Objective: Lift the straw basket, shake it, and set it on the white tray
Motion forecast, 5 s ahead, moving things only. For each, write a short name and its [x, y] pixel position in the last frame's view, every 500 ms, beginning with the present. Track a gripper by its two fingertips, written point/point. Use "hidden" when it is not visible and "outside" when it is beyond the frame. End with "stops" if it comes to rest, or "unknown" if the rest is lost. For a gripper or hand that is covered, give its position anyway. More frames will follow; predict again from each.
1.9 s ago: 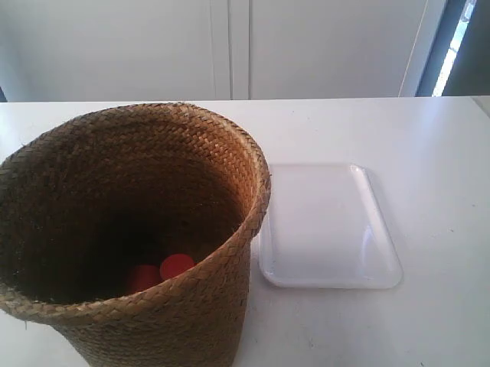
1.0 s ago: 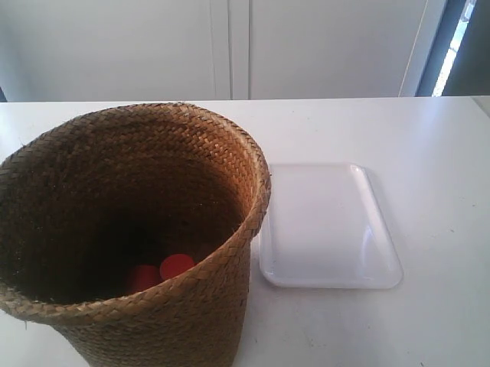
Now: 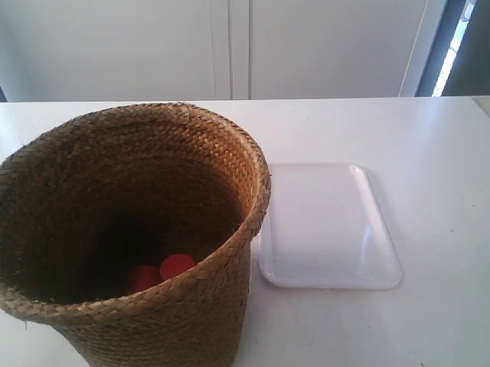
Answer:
robot's left gripper: outside outside outside outside outside outside outside outside outside/[42, 127] [17, 153]/[64, 148] [48, 175]/[91, 168]
robot's right gripper: outside outside outside outside outside outside [350, 25]/[350, 25] [264, 122]/[265, 122] [246, 137]/[303, 131] [233, 166]/[288, 164] [223, 186]/[272, 185]

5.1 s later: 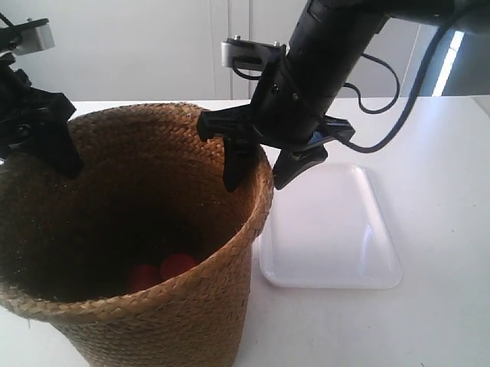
straw basket: [136, 236] [141, 204] [181, 145] [207, 113] [208, 111] [208, 109] [196, 122] [181, 140] [181, 149] [184, 153] [178, 158]
red cylinders: [164, 280] [168, 263] [214, 211] [242, 173] [240, 159] [238, 146] [226, 166] [212, 194] [211, 207] stops
robot's left gripper: [50, 177]/[91, 171] [78, 178]/[91, 175] [97, 73]/[111, 71] [156, 49]/[173, 50] outside outside [89, 19]/[105, 17] [87, 67]/[105, 69] [56, 6]/[76, 8] [82, 26]/[103, 30] outside
robot's right gripper: [224, 190]/[270, 188] [230, 197]/[258, 196] [250, 83]/[278, 81] [331, 3]/outside [288, 39]/[318, 36] [277, 74]/[304, 69] [290, 58]/[318, 51] [272, 104]/[298, 100] [267, 49]/[297, 45] [289, 77]/[315, 71] [270, 10]/[302, 9]

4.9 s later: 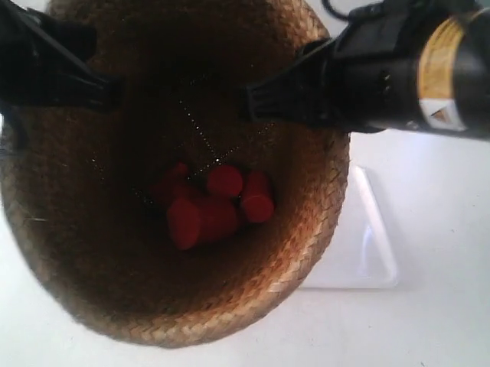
straw basket: [176, 158] [183, 159] [188, 143] [189, 98] [173, 161] [175, 107] [166, 138] [182, 159] [176, 164] [172, 176] [190, 173]
red cylinders: [212, 204] [212, 209] [219, 199] [231, 158] [198, 208] [227, 149] [207, 195] [219, 208] [212, 215] [222, 236] [216, 232]
robot's left gripper: [67, 16]/[88, 19] [97, 59]/[119, 65] [95, 45]/[115, 48] [72, 3]/outside [62, 46]/[78, 46] [36, 1]/outside [72, 6]/[89, 8] [96, 55]/[114, 58] [72, 29]/[90, 31] [79, 57]/[98, 60] [76, 60]/[96, 60]
robot's right gripper: [273, 70]/[301, 65] [273, 114]/[299, 106] [268, 95]/[293, 87] [288, 57]/[315, 51] [285, 106]/[310, 98] [287, 40]/[315, 34] [263, 58]/[289, 51] [279, 92]/[302, 83] [255, 91]/[278, 82] [267, 79]/[290, 70] [281, 87]/[304, 80]

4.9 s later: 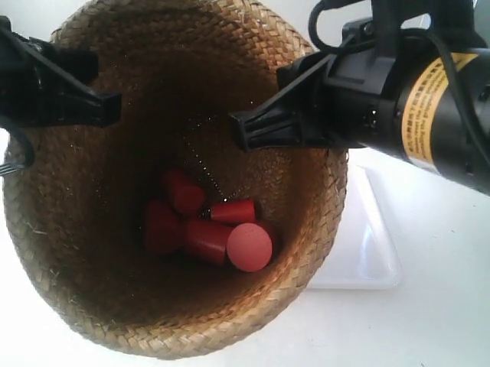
straw basket: [175, 173] [247, 174] [326, 144] [337, 153] [332, 148] [338, 147] [340, 145] [335, 146] [331, 147] stops
red cylinders: [208, 225] [245, 262] [283, 220] [300, 219] [329, 218] [338, 216] [340, 215] hidden hidden hidden hidden
robot's left gripper: [77, 58]/[97, 60] [150, 78]/[168, 77] [220, 58]/[237, 54] [247, 81]/[263, 77] [245, 84]/[259, 79] [253, 84]/[267, 78] [255, 84]/[269, 79] [218, 87]/[272, 73] [163, 46]/[223, 37] [101, 18]/[161, 21] [149, 153]/[153, 154]
robot's right gripper: [275, 81]/[298, 74] [331, 96]/[352, 91] [402, 65]/[423, 58] [388, 96]/[405, 93] [367, 103]/[374, 102] [372, 103]/[379, 102] [364, 108]/[390, 102] [365, 80]/[413, 71] [392, 26]/[448, 18] outside outside

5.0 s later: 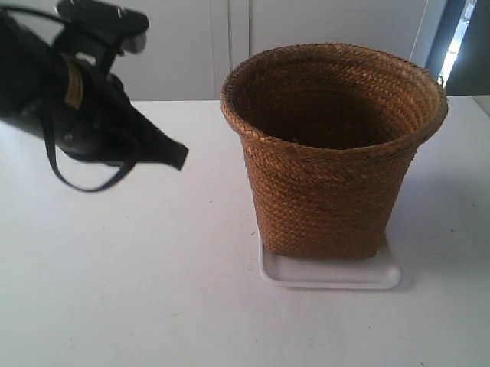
robot's left gripper: [149, 153]/[153, 154] [157, 229]/[160, 230] [158, 122]/[161, 122] [127, 102]/[130, 102] outside outside outside outside stops

